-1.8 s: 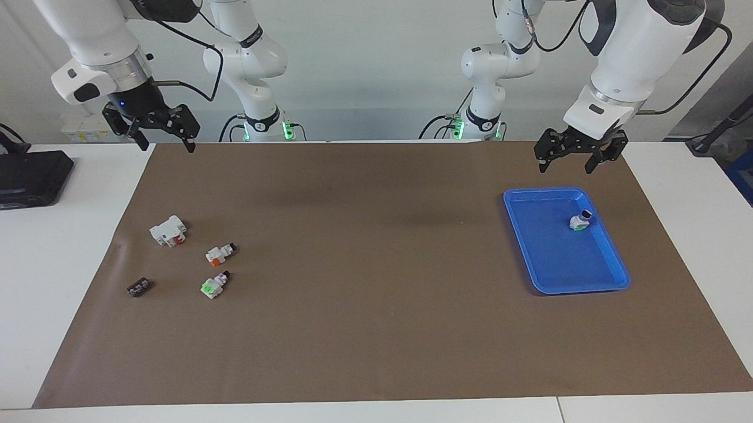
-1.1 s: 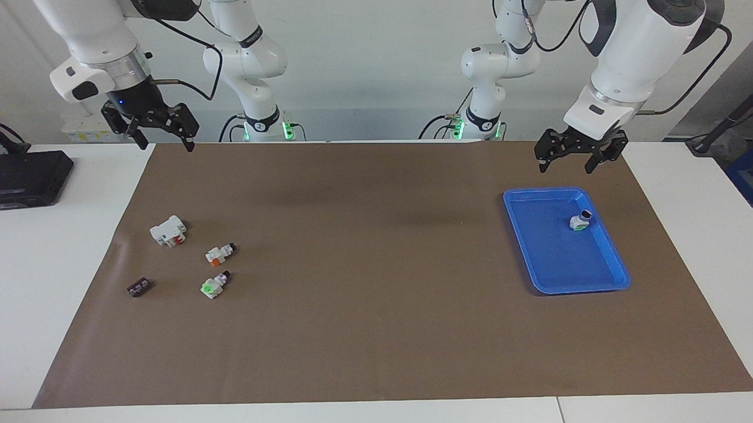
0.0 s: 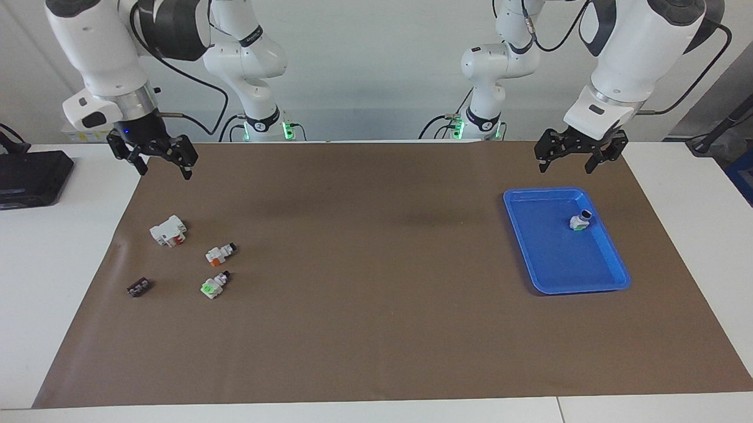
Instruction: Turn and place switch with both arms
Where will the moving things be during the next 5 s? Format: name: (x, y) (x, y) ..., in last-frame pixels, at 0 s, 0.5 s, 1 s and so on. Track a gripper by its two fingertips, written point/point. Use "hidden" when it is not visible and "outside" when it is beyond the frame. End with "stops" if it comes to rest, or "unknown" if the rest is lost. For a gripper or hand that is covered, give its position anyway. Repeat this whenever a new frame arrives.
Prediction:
white and orange switch with black knob: (219, 254) (219, 254) (219, 254) (219, 254) (218, 253) (218, 251) (256, 234) (322, 214) (414, 182) (455, 166) (456, 168)
robot's right gripper: (145, 171)/(187, 176) (171, 211)/(204, 220) (191, 242)/(218, 254) (199, 247)/(223, 259) (205, 252)/(223, 262) (215, 254)/(223, 259) (230, 236)/(237, 242) (340, 214)/(344, 223) (431, 182)/(434, 192) (451, 171)/(454, 180) (451, 173)/(454, 182)

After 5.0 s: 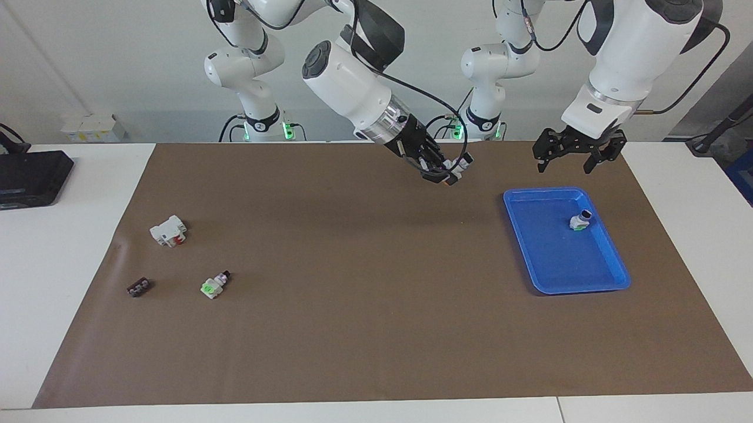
robot's left gripper: (543, 169)/(586, 170) (522, 163)/(560, 170) (504, 156)/(529, 163) (485, 158)/(498, 163) (484, 157)/(491, 160) (480, 157)/(485, 159) (472, 154)/(478, 156) (468, 153)/(472, 154) stops

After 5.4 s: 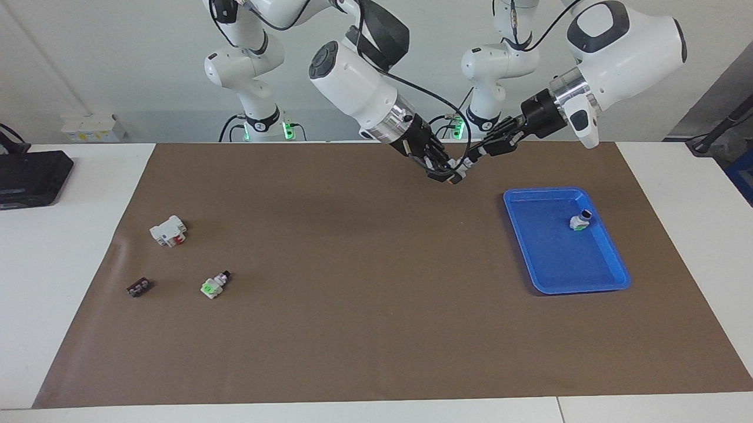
white and orange switch with black knob: (461, 168) (461, 171) (462, 173) (462, 174) (463, 175) (465, 176) (466, 176) (466, 177) (467, 177) (481, 189) (501, 203)
robot's left gripper: (470, 156)/(471, 154) (472, 162)/(471, 158) (476, 166)/(474, 162) (477, 167)/(474, 162) (478, 168)/(475, 164) (480, 170)/(476, 166) (481, 170)/(478, 167) (482, 171)/(478, 167) (482, 171)/(478, 168) (506, 186)/(502, 184) (515, 193)/(511, 191)
robot's right gripper: (456, 172)/(459, 181) (456, 176)/(459, 185) (458, 178)/(461, 187) (459, 178)/(462, 187) (459, 179)/(462, 188) (460, 180)/(463, 190) (461, 180)/(464, 189) (461, 180)/(464, 190) (461, 181)/(464, 190) (451, 167)/(458, 187) (417, 177)/(430, 199)

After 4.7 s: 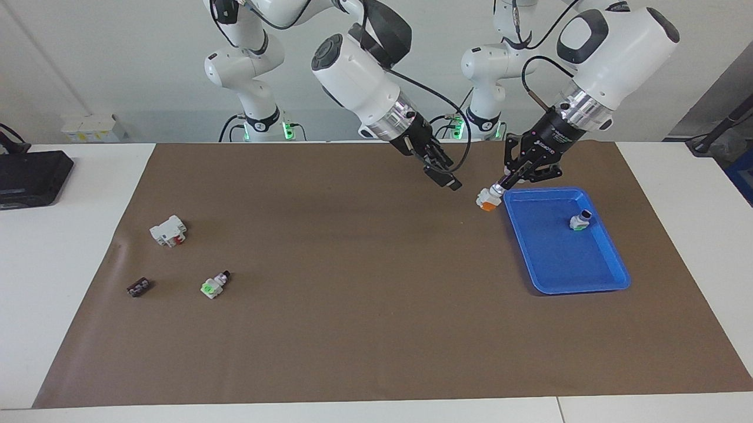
white and orange switch with black knob: (491, 197) (509, 207) (550, 221) (565, 234) (564, 240) (560, 242) (552, 240) (554, 238) (560, 236) (563, 231) (562, 228)
robot's left gripper: (509, 188)/(505, 186) (529, 200)/(524, 197) (567, 210)/(563, 208) (573, 226)/(571, 223) (574, 236)/(574, 233) (567, 233)/(568, 231) (560, 233)/(562, 232) (562, 230)/(564, 228) (567, 228)/(571, 227) (572, 223)/(575, 223) (565, 217)/(569, 217)
robot's right gripper: (443, 165)/(453, 189) (376, 187)/(390, 208) (268, 212)/(291, 229) (196, 197)/(230, 209) (163, 157)/(204, 166) (151, 157)/(193, 161) (159, 153)/(200, 159) stops

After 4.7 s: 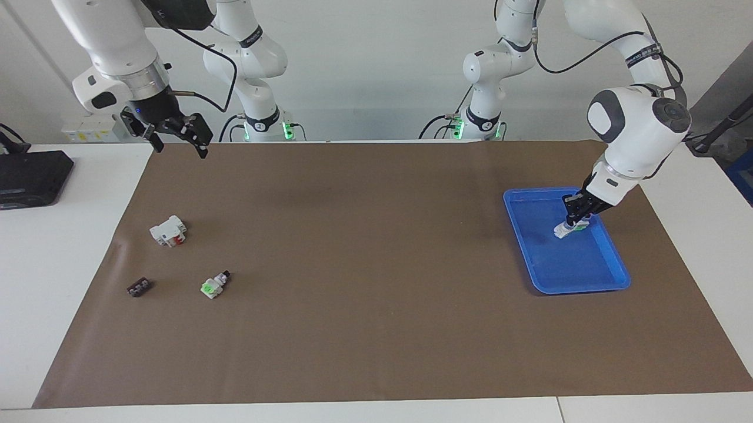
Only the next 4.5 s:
robot's left gripper: (570, 221)/(574, 221) (565, 214)/(569, 214) (566, 215)/(570, 215) (564, 215)/(586, 218) (558, 195)/(586, 201) (546, 163)/(576, 170) (538, 166)/(569, 172) (540, 169)/(571, 175) (557, 179)/(587, 183) (562, 183)/(604, 187)

